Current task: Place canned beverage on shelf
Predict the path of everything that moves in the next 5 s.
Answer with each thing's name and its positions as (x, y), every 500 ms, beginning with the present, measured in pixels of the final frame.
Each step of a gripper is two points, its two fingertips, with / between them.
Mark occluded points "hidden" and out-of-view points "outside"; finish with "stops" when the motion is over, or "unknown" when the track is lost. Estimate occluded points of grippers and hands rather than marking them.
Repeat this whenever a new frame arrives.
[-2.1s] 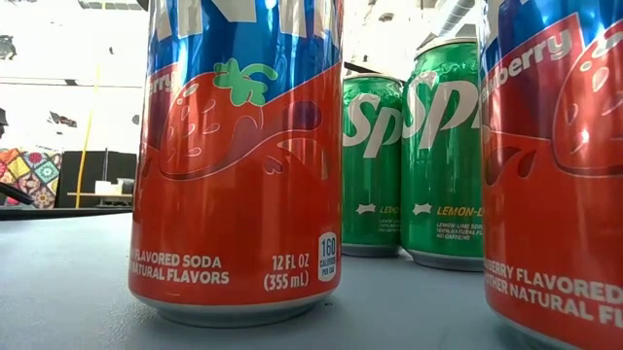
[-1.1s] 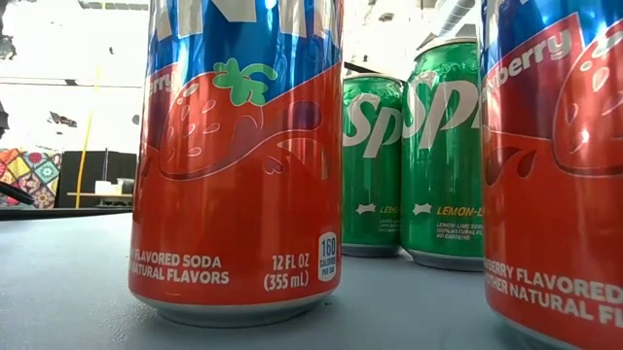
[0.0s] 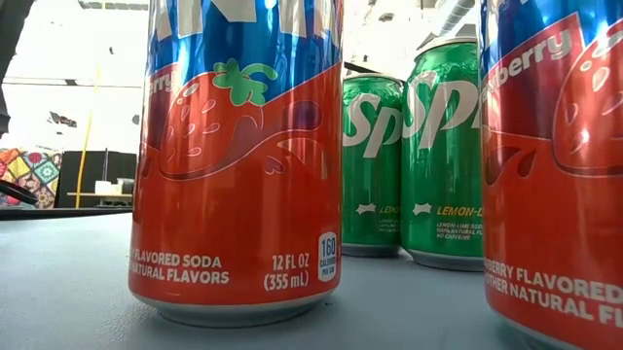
black robot gripper: outside outside (386, 20)/(401, 29) (396, 52)/(407, 65) (394, 90)/(412, 103) (359, 110)/(386, 120) (335, 117)/(364, 126) (331, 117)/(360, 126) stops

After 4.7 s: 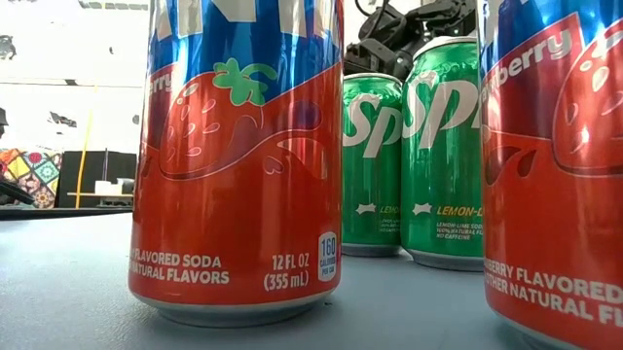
black robot gripper: (326, 117)/(355, 126) (326, 117)/(355, 126) (326, 117)/(355, 126) (325, 117)/(354, 126) (321, 117)/(350, 126) (310, 115)/(339, 124) (297, 97)/(326, 109) (293, 101)/(323, 112) (304, 102)/(333, 114) (352, 54)/(386, 63) outside

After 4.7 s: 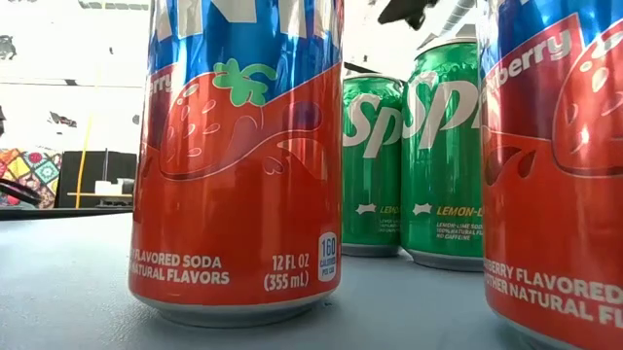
green Sprite can: (459, 156) (459, 156) (459, 156) (459, 156) (459, 156) (459, 156) (459, 156) (459, 154) (463, 147) (470, 139) hidden
black robot gripper: (379, 21)/(417, 29) outside outside outside (477, 47)/(531, 24) (465, 54)/(527, 28) (465, 56)/(530, 33) (436, 70)/(510, 51) (435, 67)/(506, 48) (443, 58)/(514, 41) outside

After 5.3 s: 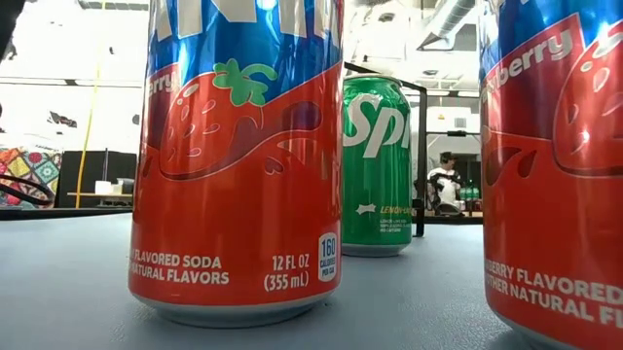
black robot gripper: outside outside outside outside outside outside outside (273, 83)/(316, 97) (269, 87)/(313, 100) (265, 94)/(309, 105) (266, 100)/(310, 110)

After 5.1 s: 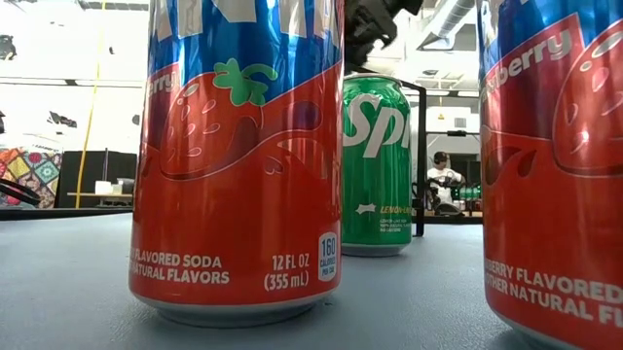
black robot gripper: (268, 102)/(311, 112) (273, 107)/(316, 117) (258, 107)/(307, 117) (227, 91)/(281, 98) (170, 58)/(248, 53) (173, 63)/(263, 53) (175, 78)/(277, 63) (175, 78)/(282, 63) (175, 78)/(282, 63) (175, 78)/(297, 68) (175, 78)/(302, 73)

